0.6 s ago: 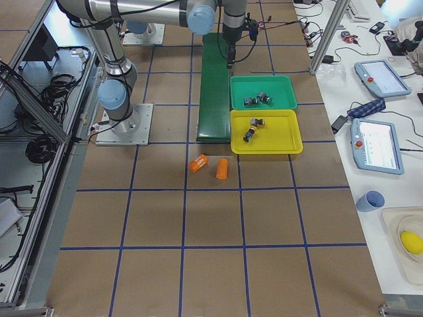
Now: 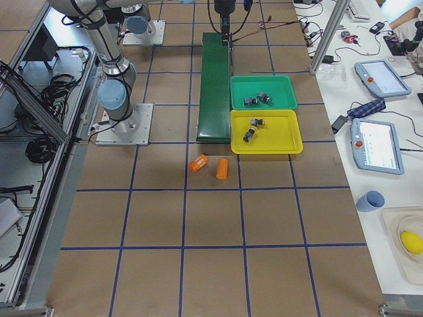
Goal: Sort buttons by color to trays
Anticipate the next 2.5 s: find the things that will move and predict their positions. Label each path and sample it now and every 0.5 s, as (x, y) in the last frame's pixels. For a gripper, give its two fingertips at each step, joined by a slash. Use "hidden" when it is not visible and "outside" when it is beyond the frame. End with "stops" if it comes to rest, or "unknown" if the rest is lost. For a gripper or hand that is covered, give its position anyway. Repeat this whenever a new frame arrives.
robot's right gripper: (225, 31)/(225, 45) (219, 39)/(222, 53) (225, 42)/(228, 55) (228, 39)/(232, 52) stops

